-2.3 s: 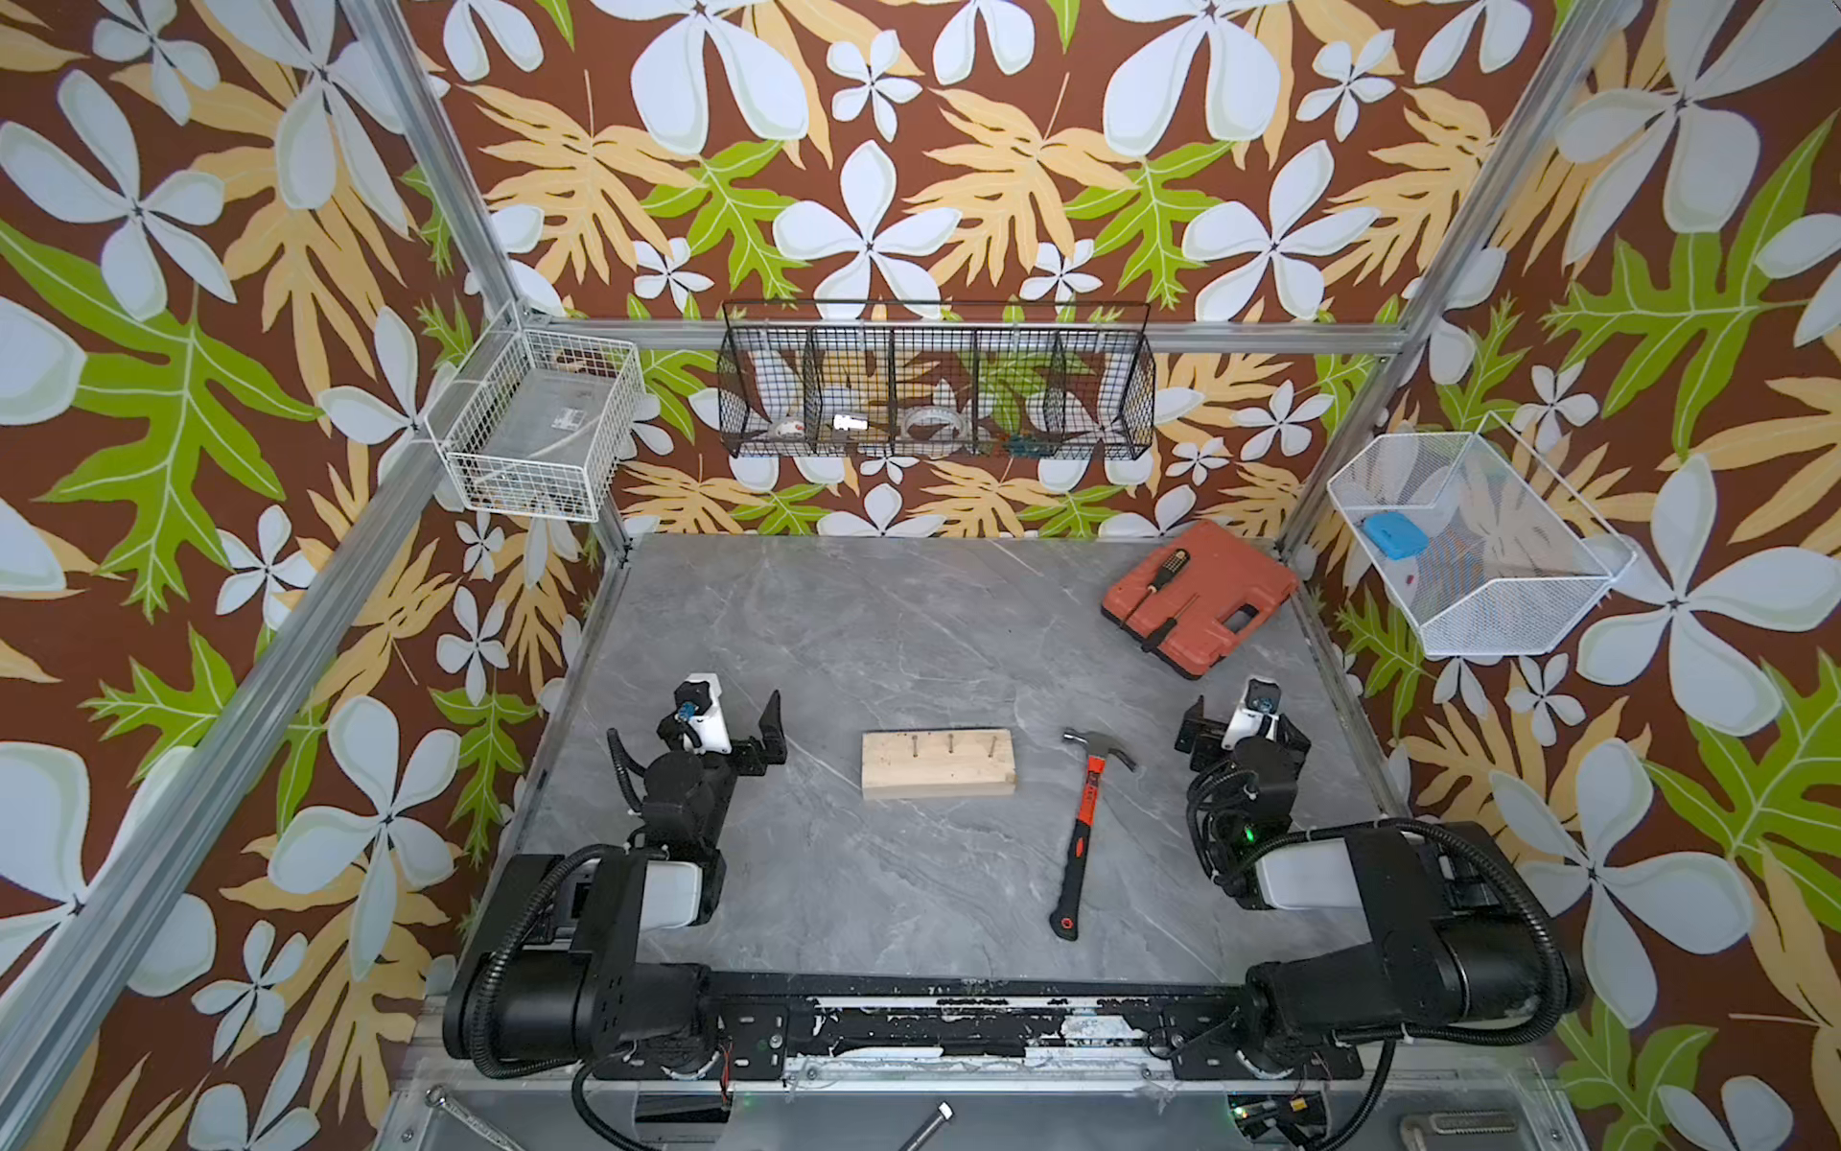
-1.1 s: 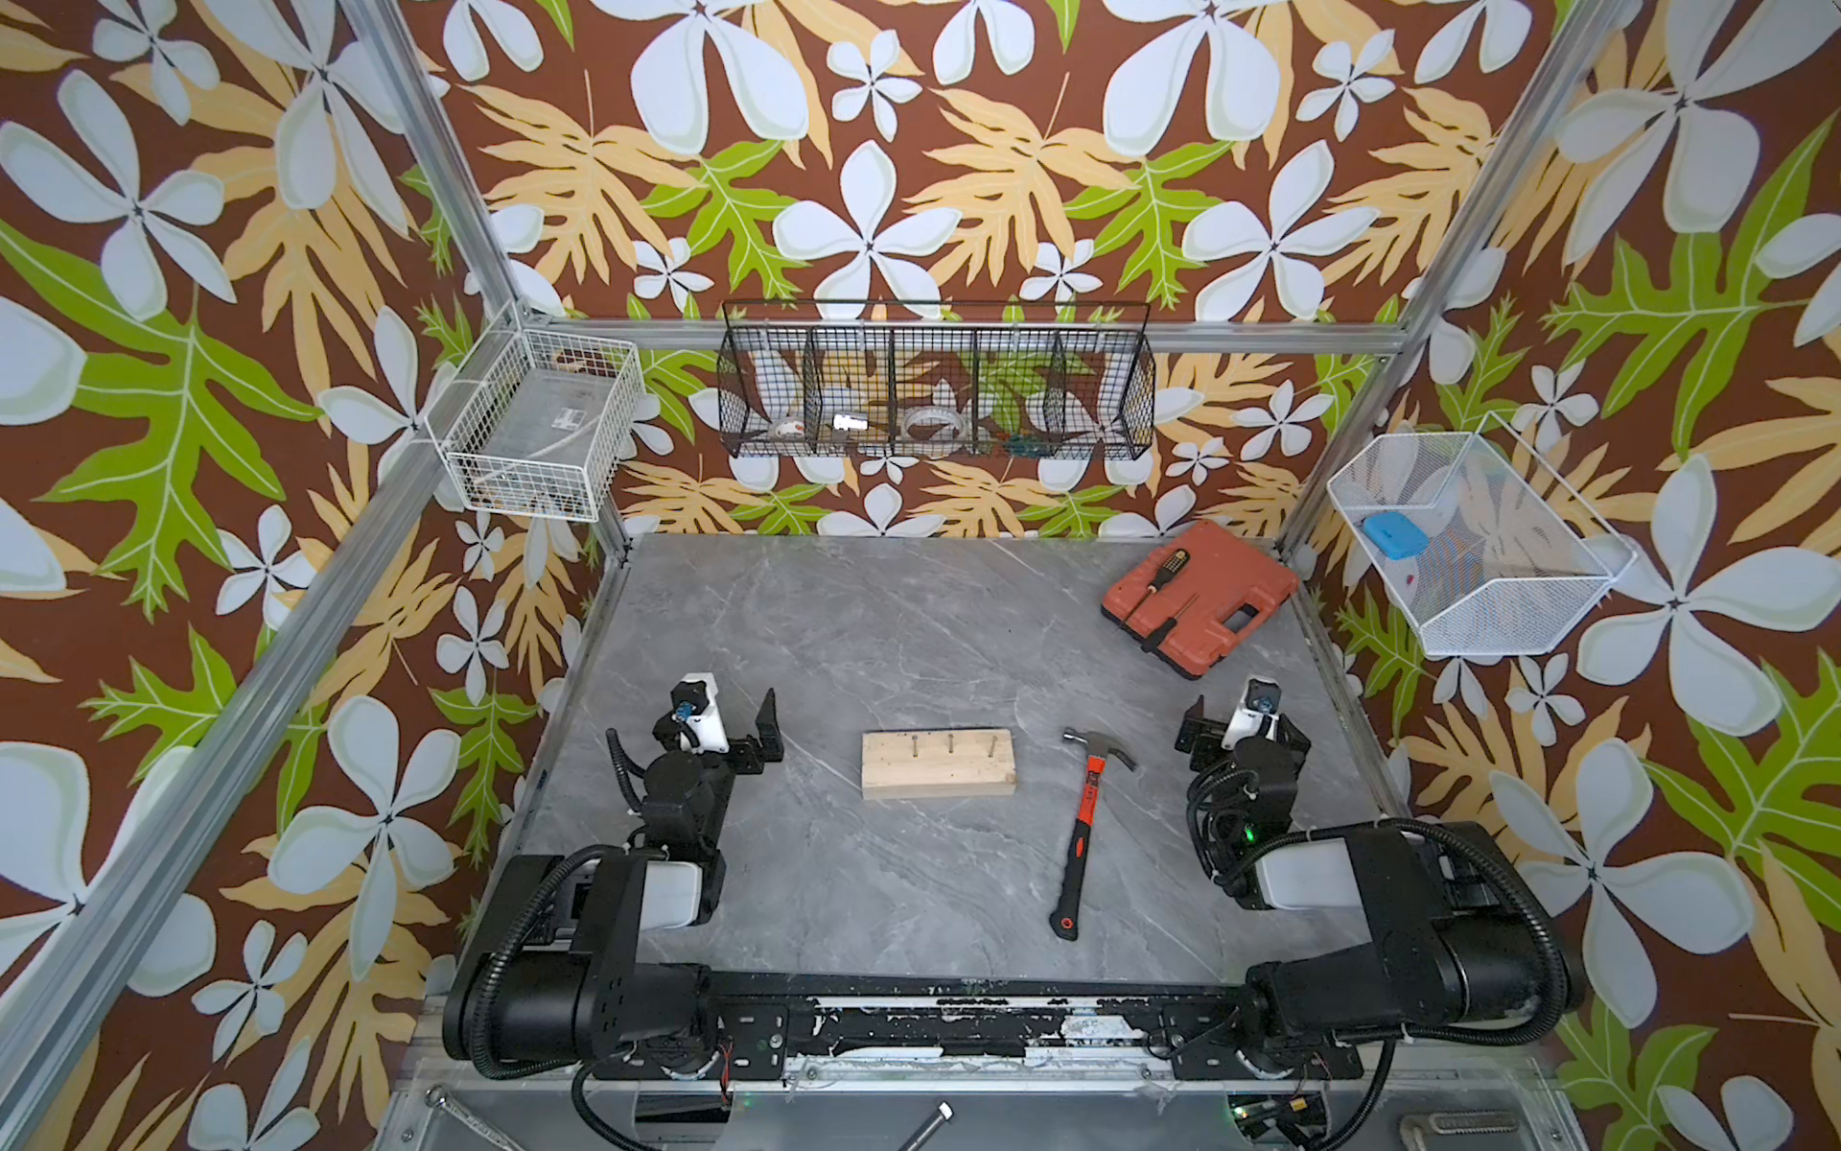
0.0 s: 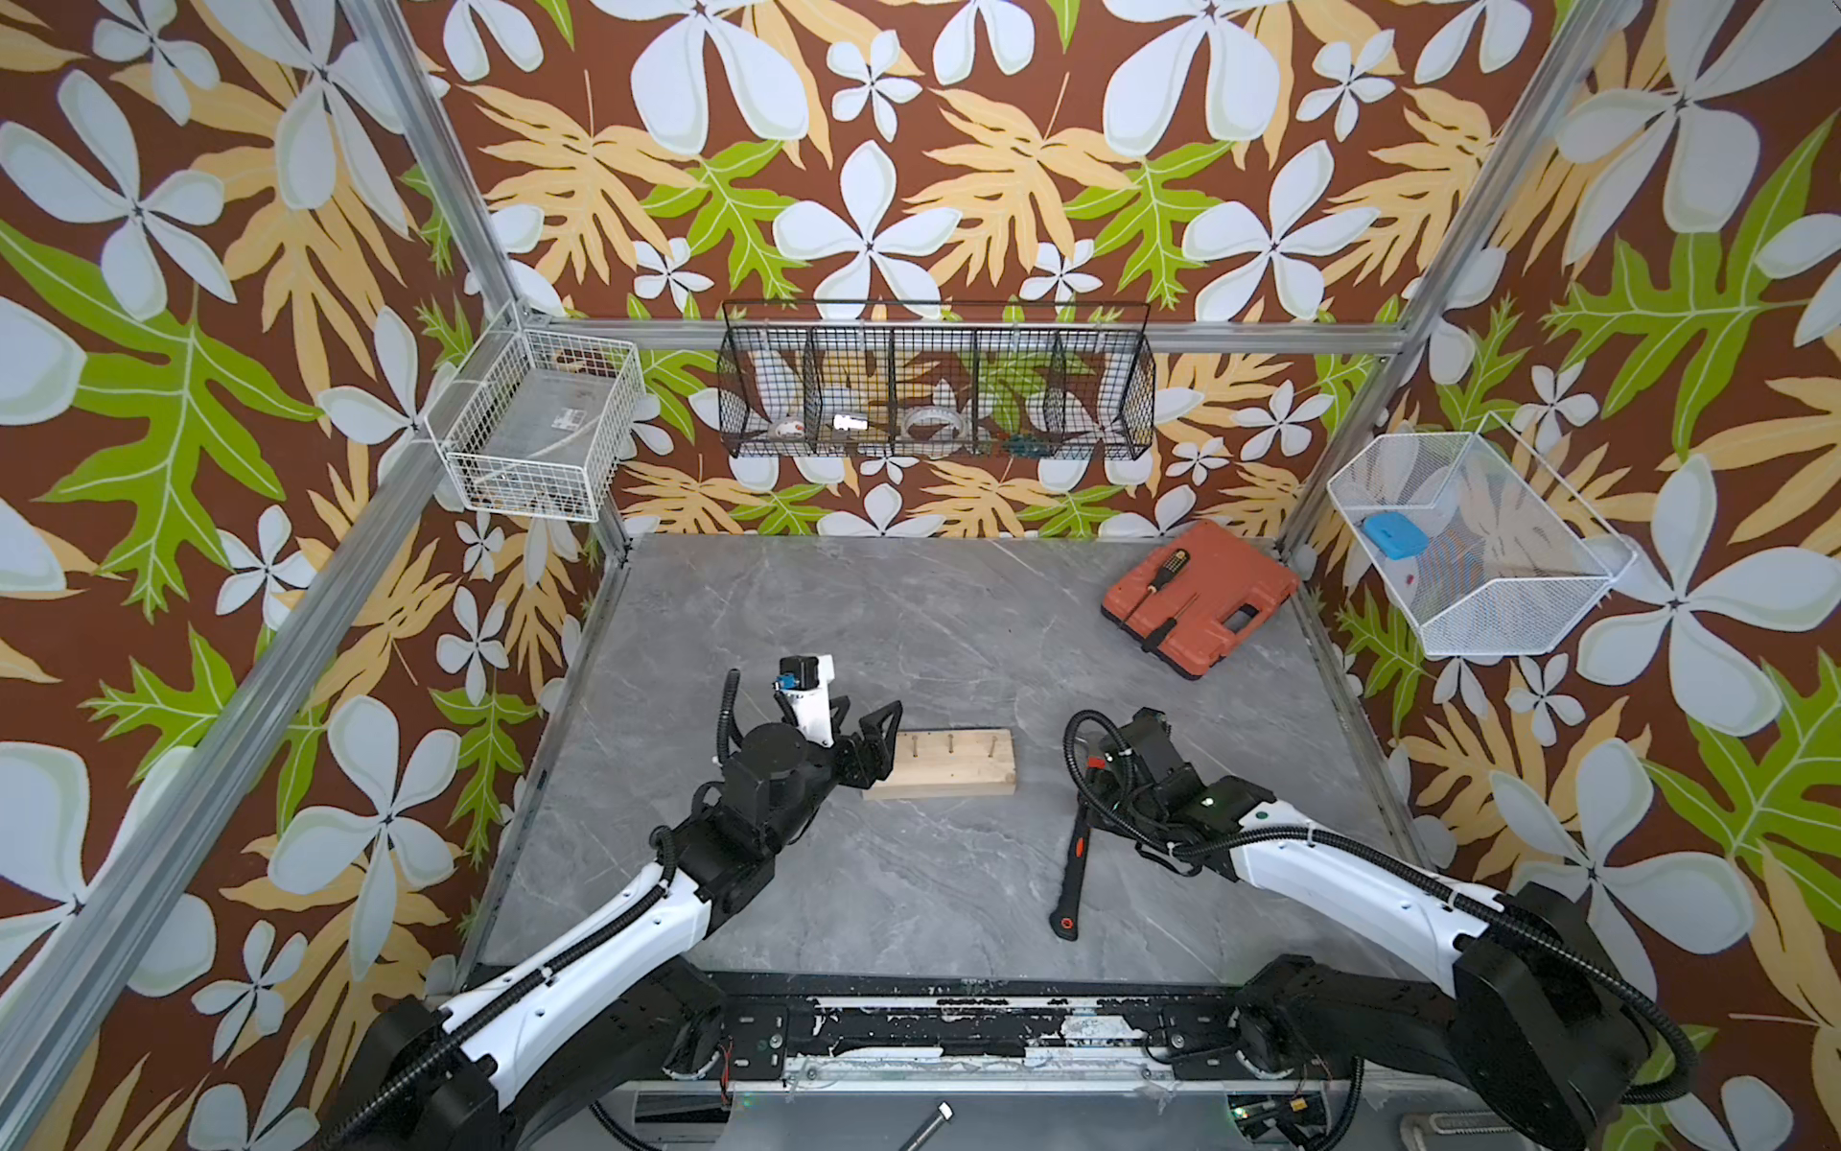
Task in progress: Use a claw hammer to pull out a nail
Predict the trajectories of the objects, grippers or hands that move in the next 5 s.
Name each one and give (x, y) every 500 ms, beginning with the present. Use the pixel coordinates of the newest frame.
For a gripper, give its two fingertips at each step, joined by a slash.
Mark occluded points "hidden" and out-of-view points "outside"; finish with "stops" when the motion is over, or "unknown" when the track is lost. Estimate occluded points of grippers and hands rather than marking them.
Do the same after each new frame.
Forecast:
red and black claw hammer: (1082, 829) (1082, 829) (1082, 829) (1080, 827) (1072, 824) (1065, 821) (1060, 820) (1061, 795) (1064, 769) stops
robot's left gripper: (849, 700)/(899, 705) (881, 714)/(933, 723) (878, 714)/(930, 722) (879, 714)/(931, 721) (907, 739)/(958, 752) (894, 746)/(943, 757) (911, 760)/(957, 776) (940, 771)/(984, 792) (979, 797)/(1015, 813) (995, 836)/(1028, 840) (1002, 841)/(1029, 837)
robot's right gripper: (1080, 796)/(1127, 809) (1070, 826)/(1108, 841) (1066, 847)/(1100, 860) (1063, 839)/(1087, 848) (1053, 837)/(1075, 843) (1029, 847)/(1062, 860) (1036, 858)/(1057, 866) (1037, 831)/(1052, 840) (1029, 802)/(1042, 812) (1025, 788)/(1039, 798) (1025, 786)/(1038, 797)

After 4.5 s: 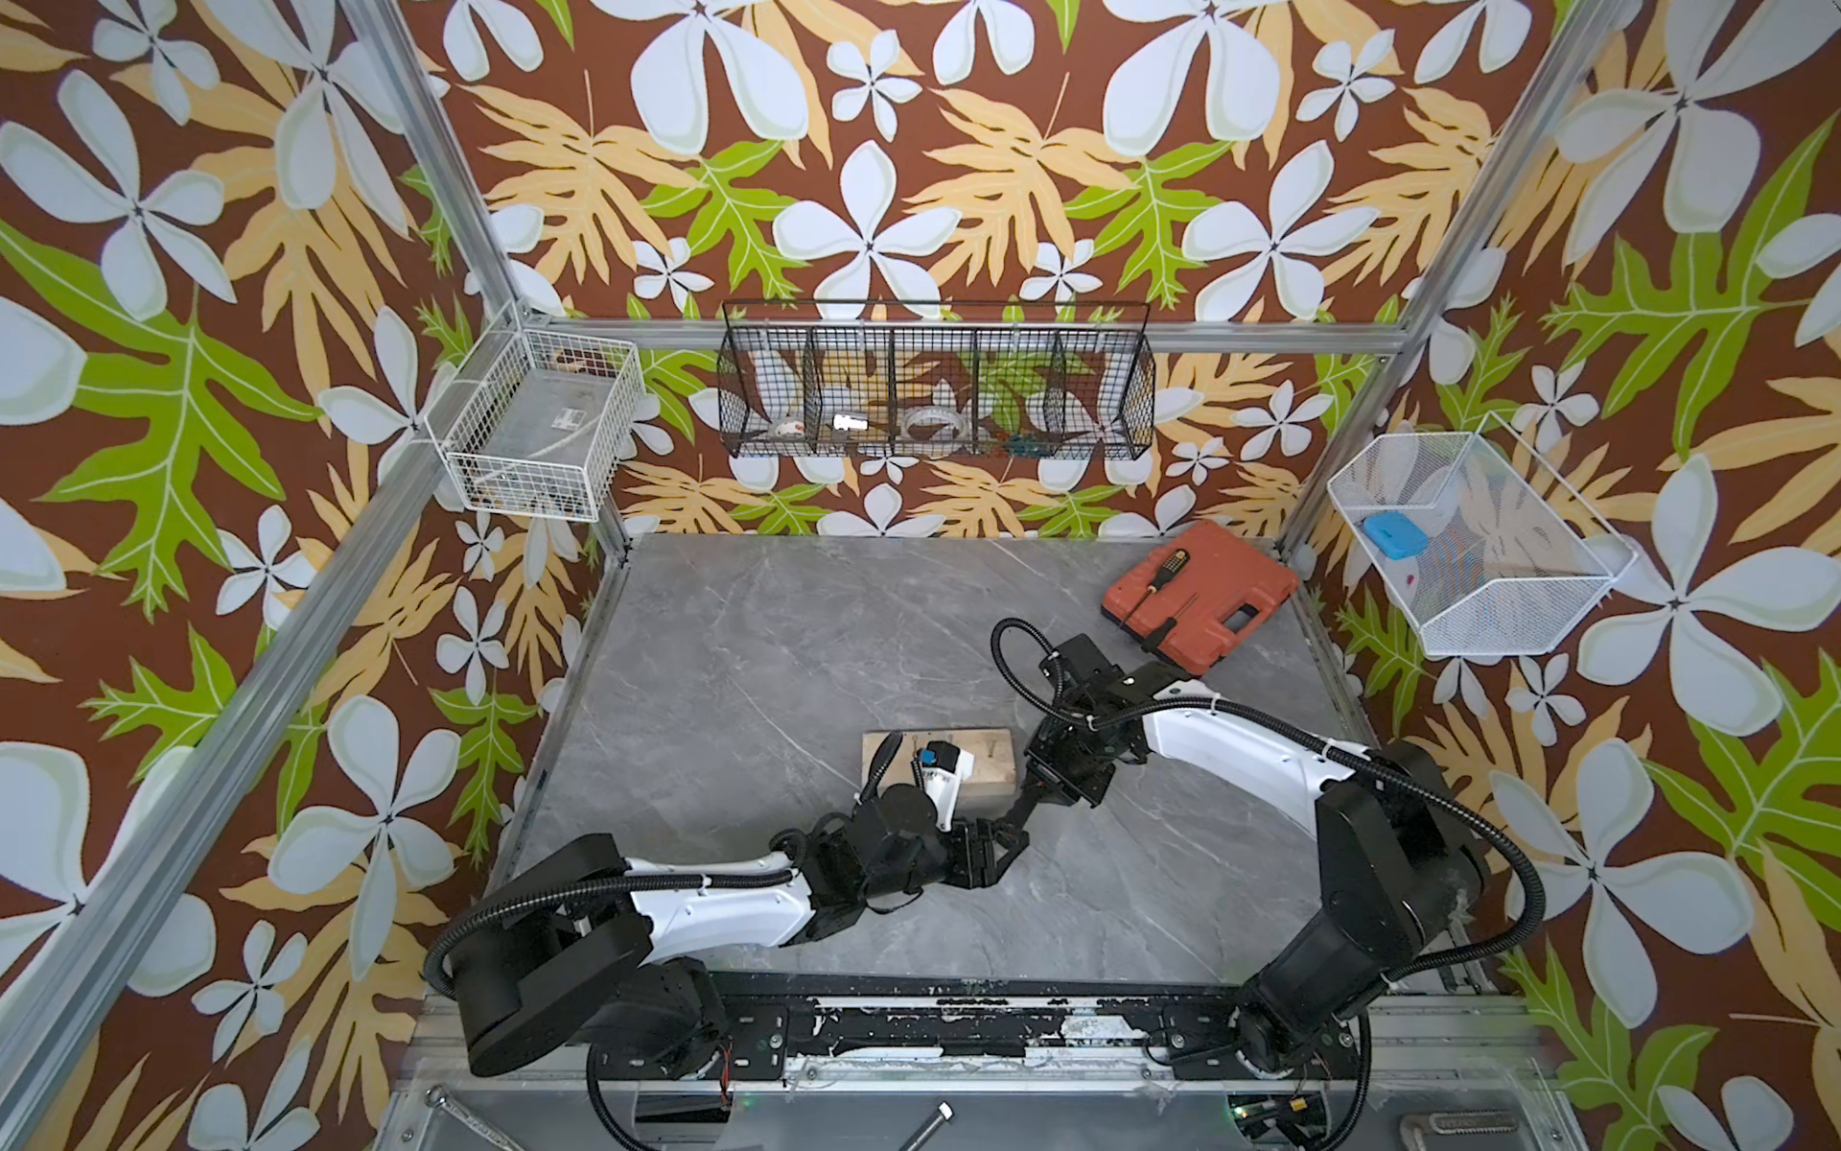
red and black claw hammer: (1064, 760) (1064, 760) (1066, 760) (1072, 763) (1093, 778) (1101, 791) (1081, 791) (1056, 787) stops
robot's left gripper: (995, 836)/(1028, 840) (1002, 841)/(1029, 837) (1013, 834)/(1033, 830) (1019, 832)/(1031, 829) (1042, 817)/(1053, 816) (1045, 799)/(1058, 803) (1029, 788)/(1043, 797) (1009, 771)/(1022, 782) stops
robot's right gripper: (1025, 788)/(1039, 798) (1025, 786)/(1038, 797) (1026, 786)/(1039, 797) (1031, 785)/(1044, 796) (1047, 743)/(1098, 776) (1100, 667)/(1152, 675) (1079, 711)/(1108, 671) (1073, 771)/(1079, 720) (1046, 795)/(1044, 749) (1028, 804)/(1024, 765) (1018, 793)/(1014, 766)

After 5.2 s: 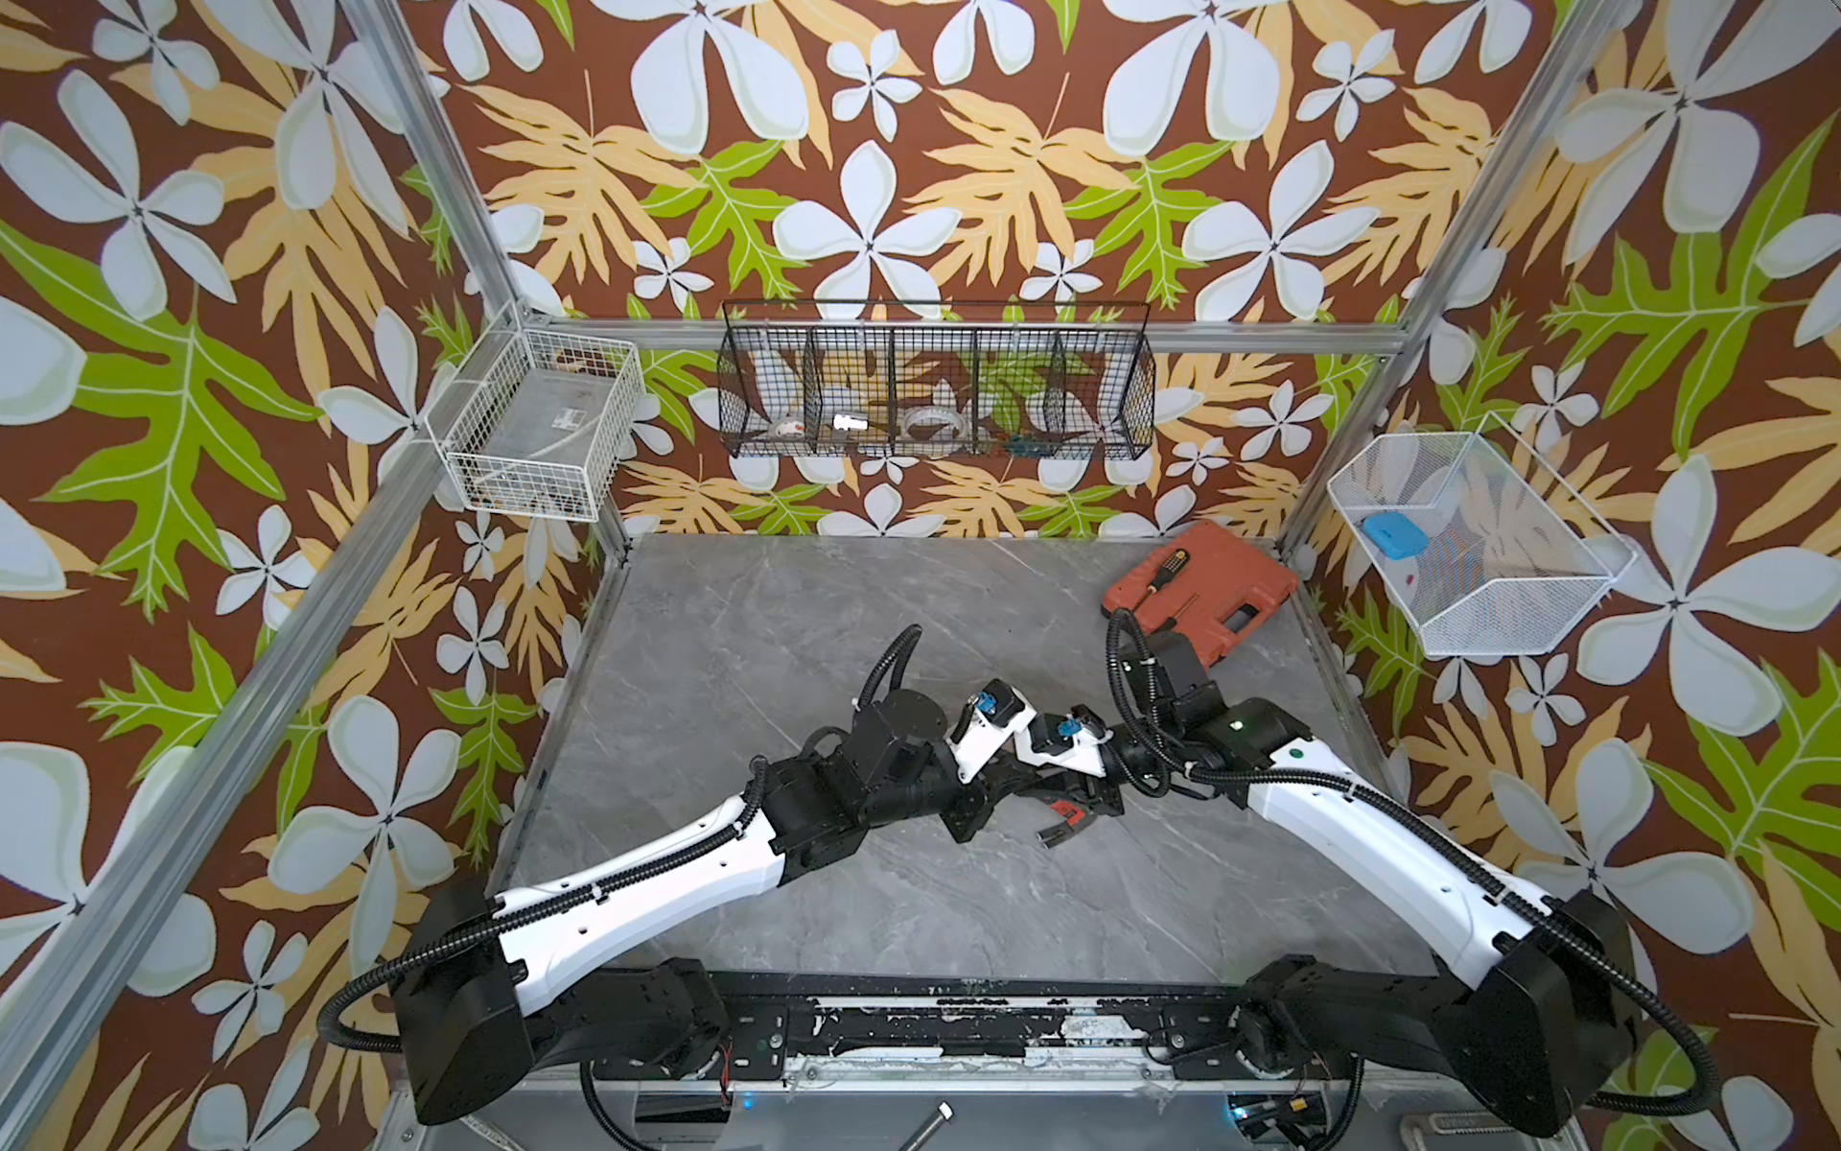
red and black claw hammer: (1041, 794) (1040, 790) (1040, 776) (1043, 755) (1047, 735) (1051, 715) (1043, 705) (1028, 702) (1046, 729) (1050, 740) (1054, 749)
robot's left gripper: (1018, 763)/(1029, 778) (1010, 734)/(1035, 768) (972, 733)/(1004, 765) (965, 751)/(993, 778) (963, 740)/(996, 760) (896, 732)/(943, 730) (858, 750)/(897, 731) (862, 755)/(904, 740) (885, 688)/(926, 686) (895, 704)/(927, 704) (896, 744)/(925, 743)
robot's right gripper: (1017, 794)/(1014, 772) (1016, 790)/(1014, 773) (1021, 760)/(1022, 743) (1023, 733)/(1026, 718) (1037, 691)/(1045, 679) (1042, 672)/(1051, 660) (1017, 667)/(1023, 654) (1004, 664)/(1009, 651) (1029, 686)/(1036, 674) (1044, 709)/(1052, 698) (1048, 709)/(1056, 698)

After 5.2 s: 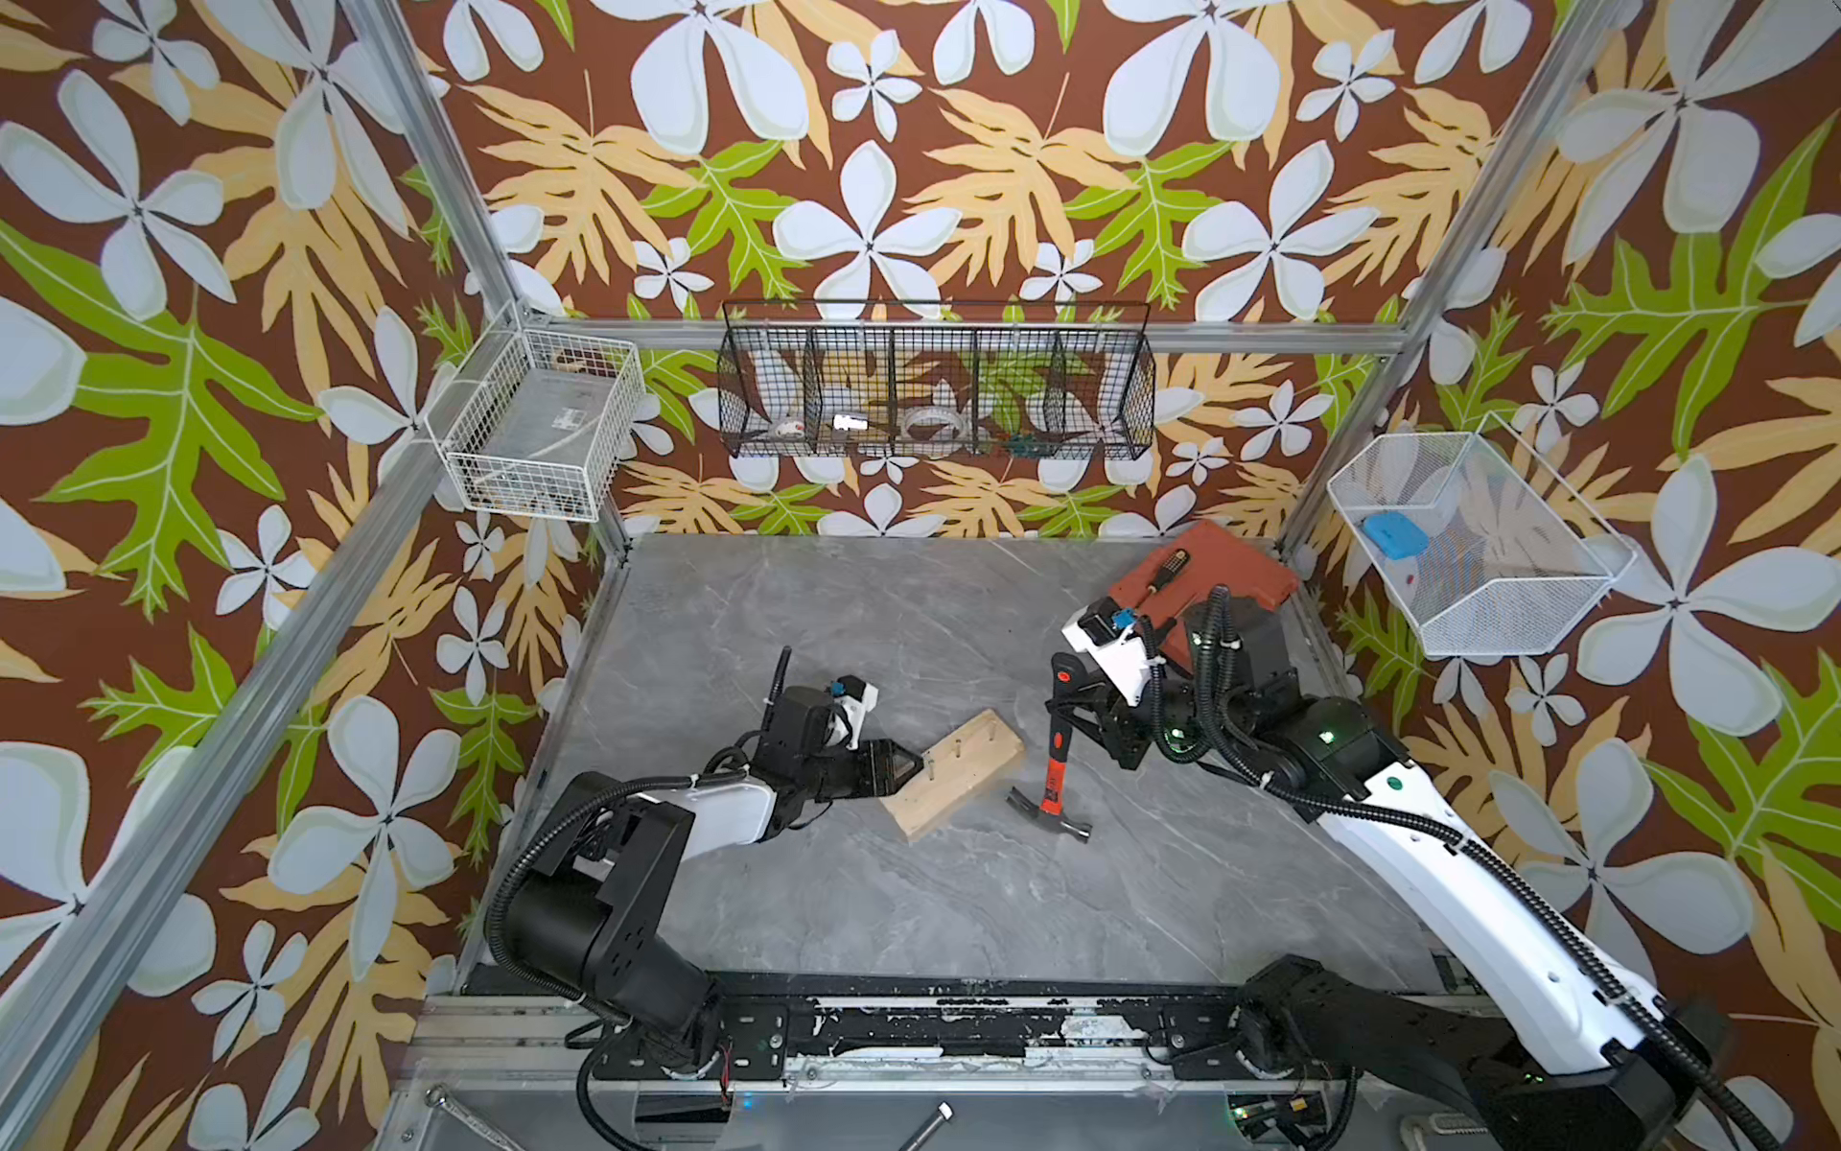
red and black claw hammer: (1056, 754) (1056, 754) (1080, 728) (1107, 705) (1116, 709) (1102, 718) (1079, 725) (1063, 721) (1054, 712) (1058, 721) (1065, 729)
wooden block with nails: (952, 771) (969, 779) (1007, 773) (1033, 768) (1033, 767) (1031, 764) (1028, 761) (1018, 750) (1007, 736) stops
small metal nail: (932, 774) (958, 787) hidden hidden (1053, 768) (1051, 768) (1048, 768) (1038, 758) (1027, 745) stops
robot's left gripper: (896, 770)/(922, 766) (922, 812)/(947, 807) (993, 820)/(1018, 818) (1046, 779)/(1075, 775) (1017, 771)/(1049, 773) (941, 682)/(985, 685) (930, 692)/(978, 697) (919, 706)/(968, 710) (906, 692)/(954, 695) stops
robot's right gripper: (1048, 707)/(1056, 696) (1048, 704)/(1055, 693) (1075, 679)/(1084, 668) (1106, 660)/(1118, 651) (1120, 646)/(1135, 637) (1086, 682)/(1098, 674) (1064, 679)/(1076, 671) (1053, 667)/(1064, 659) (1044, 659)/(1056, 651) (1052, 676)/(1063, 667) (1063, 692)/(1074, 682)

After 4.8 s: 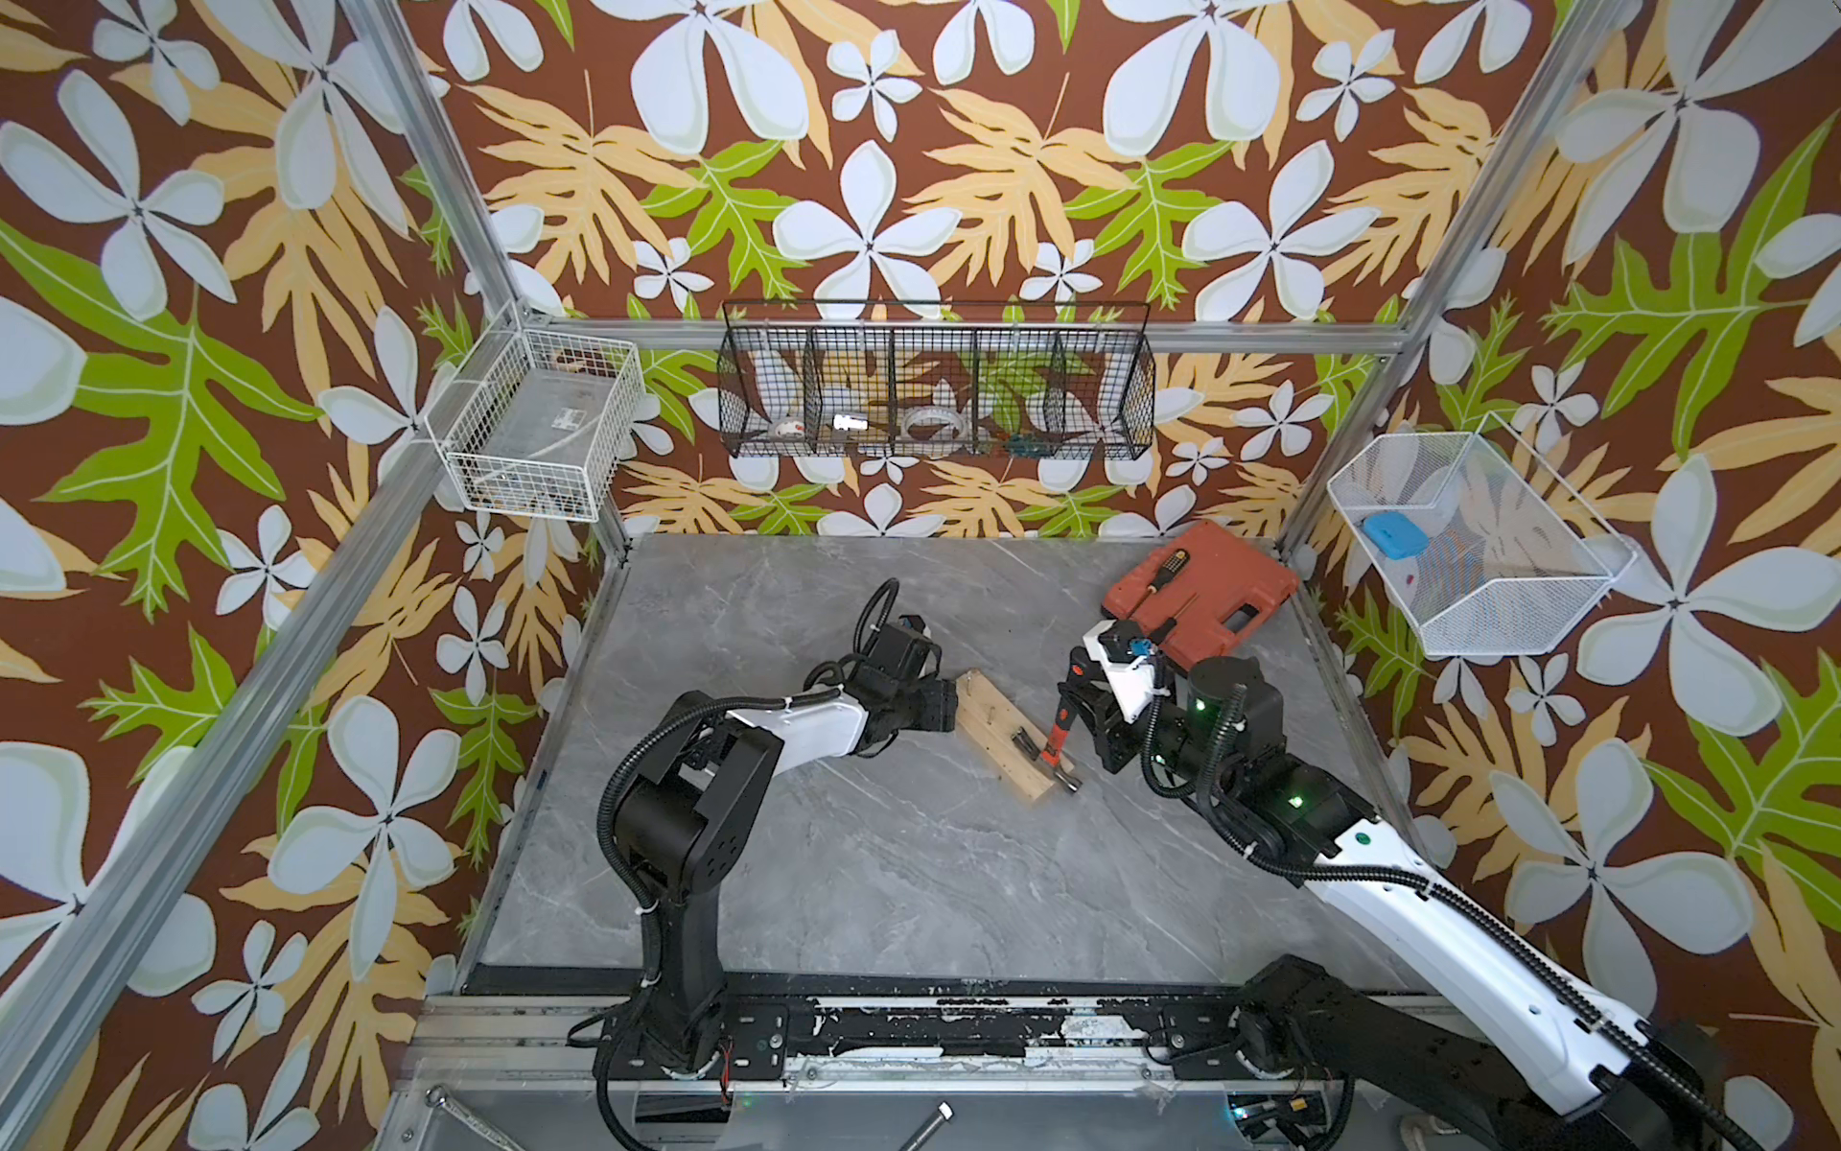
red and black claw hammer: (1062, 728) (1070, 731) (1072, 731) (1074, 731) (1076, 731) (1079, 734) (1079, 737) (1081, 739) (1086, 742) stops
robot's right gripper: (1060, 688)/(1071, 678) (1068, 698)/(1079, 688) (1075, 701)/(1086, 692) (1077, 698)/(1088, 689) (1085, 705)/(1097, 696) (1087, 706)/(1099, 698) (1090, 712)/(1102, 704) (1096, 718)/(1108, 710) (1100, 722)/(1112, 714) (1104, 726)/(1116, 718) (1110, 733)/(1122, 725)

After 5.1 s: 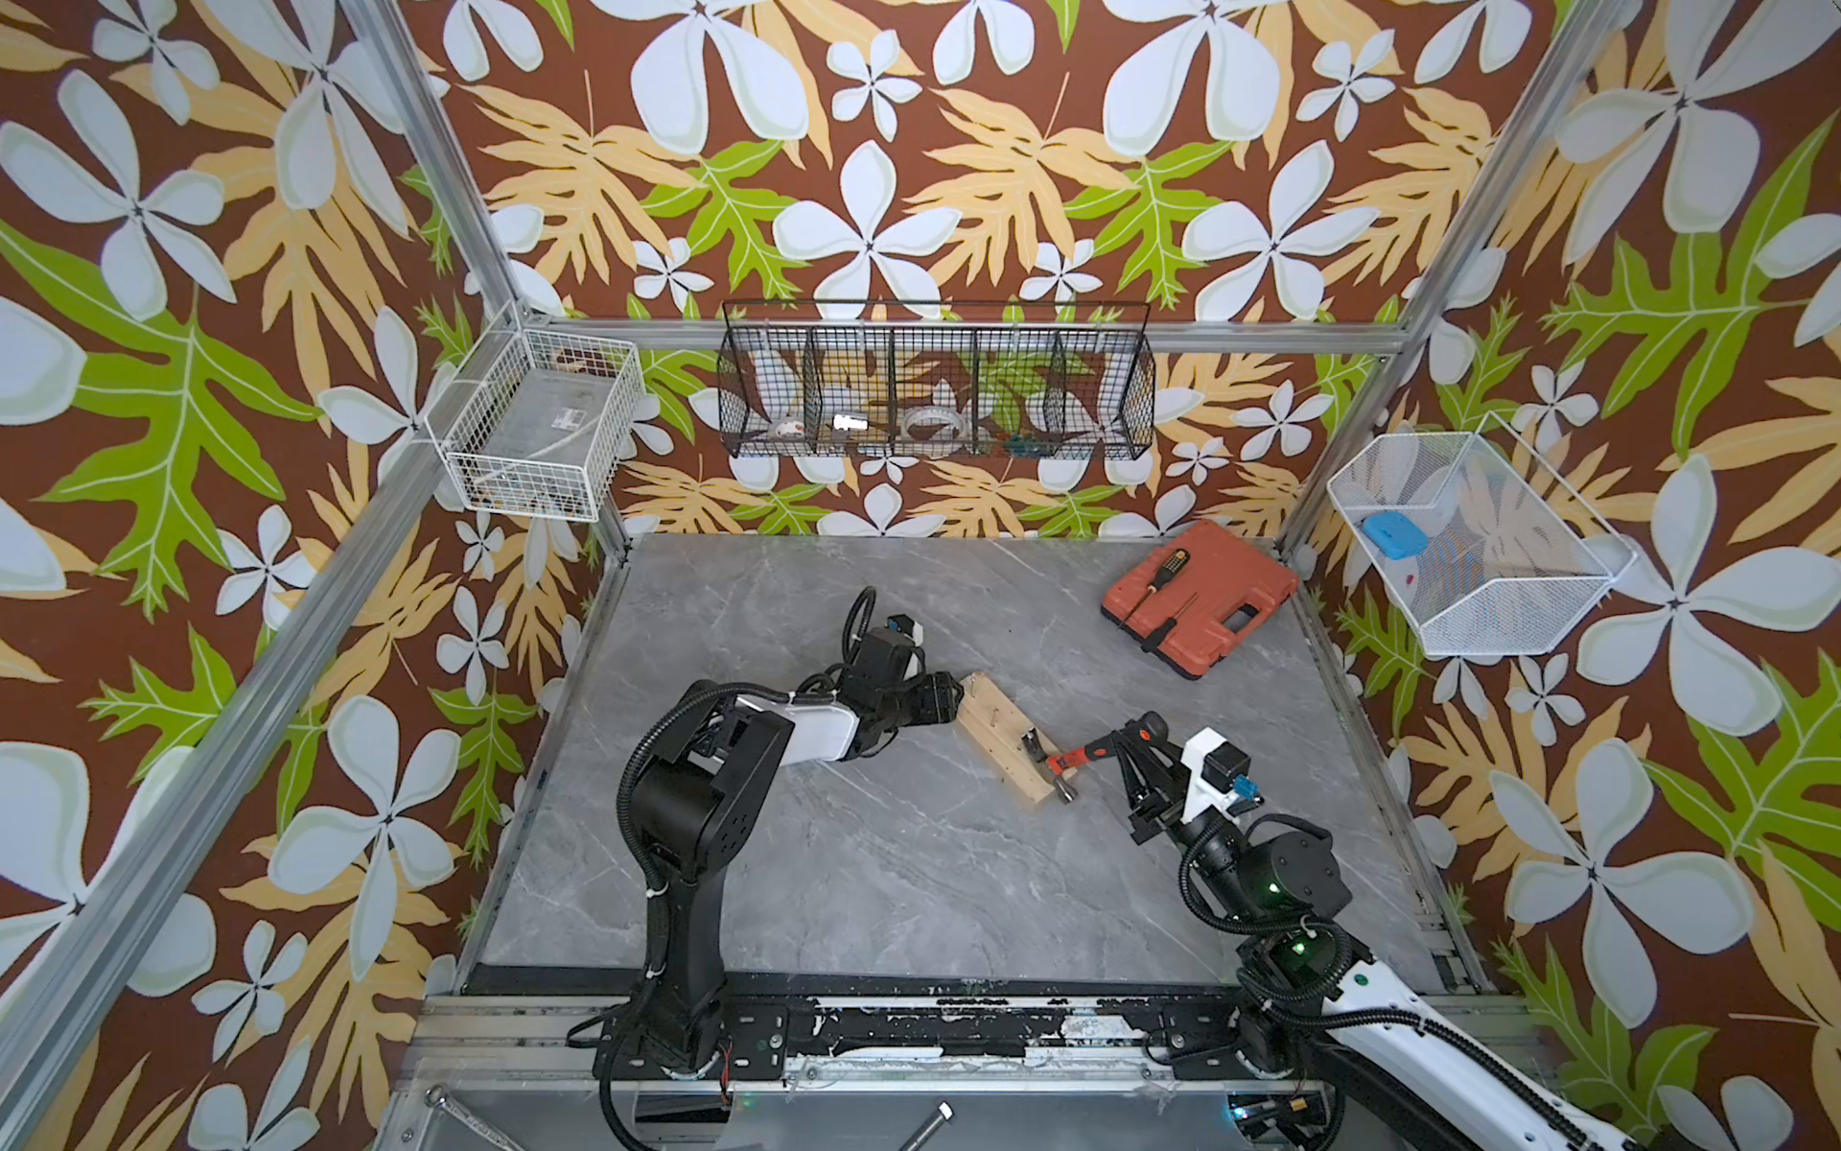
red and black claw hammer: (1096, 751) (1097, 752) (1099, 754) (1102, 757) (1105, 760) (1113, 751) (1102, 722) (1082, 711) (1063, 707) stops
small metal nail: (1033, 745) (1033, 745) (1033, 745) (1036, 745) (1039, 745) (1044, 742) (1030, 728) (1013, 725) (988, 737) stops
robot's left gripper: (917, 708)/(956, 704) (919, 706)/(958, 702) (919, 706)/(957, 701) (918, 707)/(956, 702) (917, 707)/(956, 702) (917, 705)/(955, 700) (894, 714)/(935, 713) (904, 718)/(942, 735) (946, 734)/(970, 762) (958, 732)/(976, 753) (968, 740)/(973, 746)
robot's right gripper: (1111, 735)/(1123, 727) (1115, 738)/(1127, 730) (1117, 738)/(1129, 730) (1122, 743)/(1134, 735) (1130, 746)/(1142, 739) (1145, 727)/(1158, 720) (1134, 690)/(1147, 682) (1117, 662)/(1128, 653) (1090, 658)/(1100, 650) stops

